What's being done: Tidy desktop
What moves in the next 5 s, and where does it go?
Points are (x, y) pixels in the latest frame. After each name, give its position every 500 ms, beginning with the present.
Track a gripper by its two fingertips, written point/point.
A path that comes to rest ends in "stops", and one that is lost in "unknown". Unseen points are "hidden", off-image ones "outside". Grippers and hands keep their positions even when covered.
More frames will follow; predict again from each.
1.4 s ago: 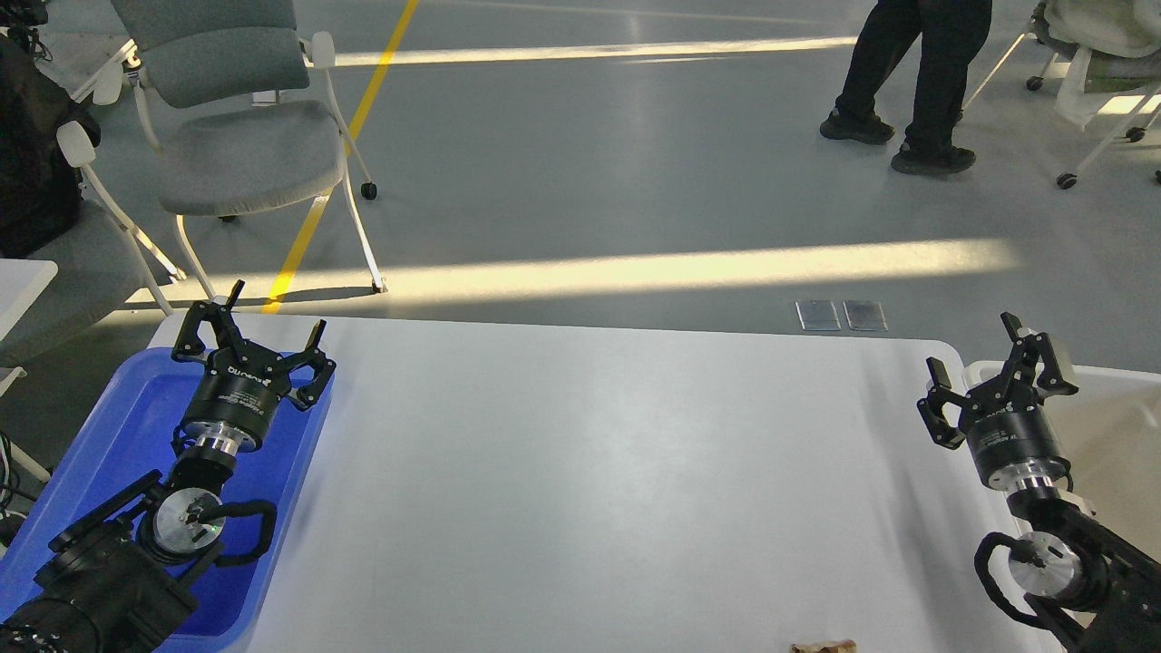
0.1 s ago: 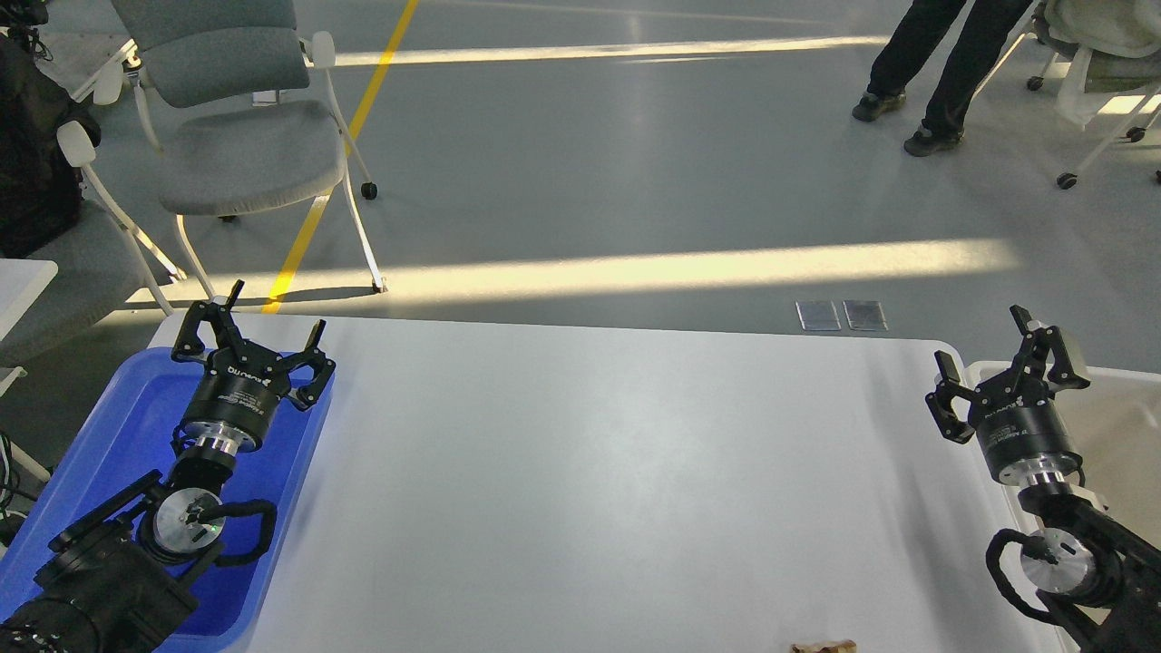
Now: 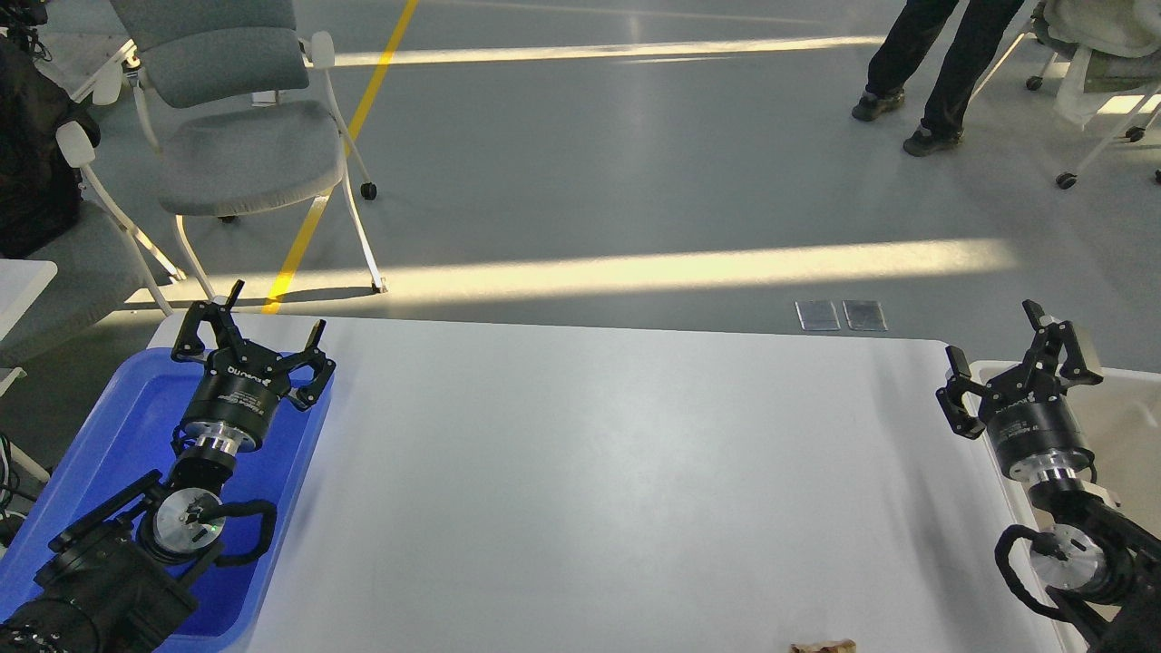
robot's right gripper: (1042, 302)/(969, 342) (1058, 291)/(982, 335) (1047, 280)/(992, 344) (928, 411)/(940, 465) (930, 508)/(988, 538) (857, 596)/(918, 593) (794, 615)/(850, 609) (782, 634)/(836, 613) outside/(817, 620) outside/(827, 630) outside/(828, 645)

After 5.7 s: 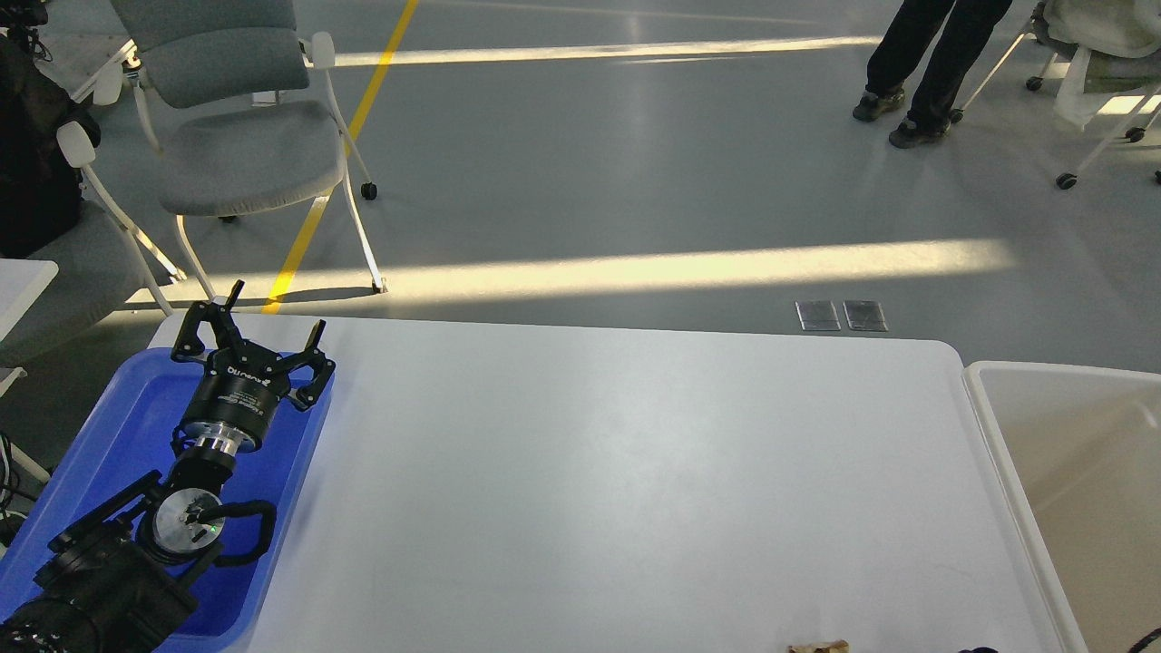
crumpled brown paper: (818, 648) (818, 638) (838, 610) (895, 495) (952, 381) (1034, 334) (1092, 317) hidden (1154, 502) stops
robot's right gripper: outside outside (841, 591)/(841, 591) (898, 467)/(898, 467) (936, 355)/(936, 355) (998, 311)/(998, 311) (1135, 308)/(1135, 308) outside outside outside outside

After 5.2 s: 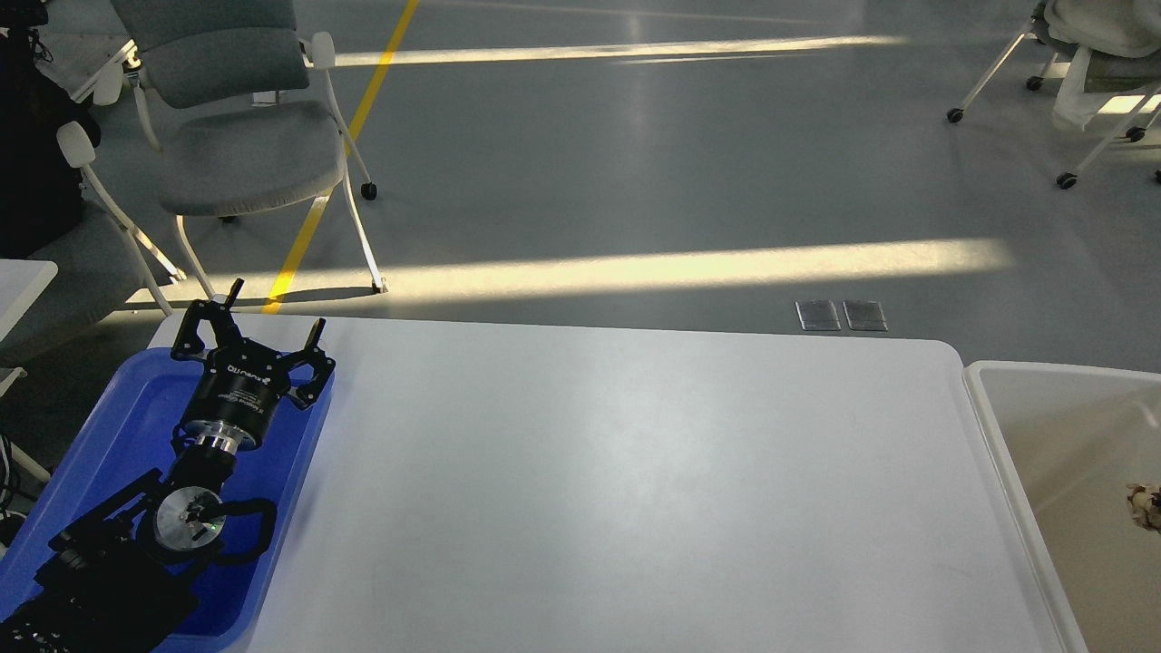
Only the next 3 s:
robot's right gripper: outside outside outside outside outside outside/(1115, 405) (1076, 301)/(1005, 347)

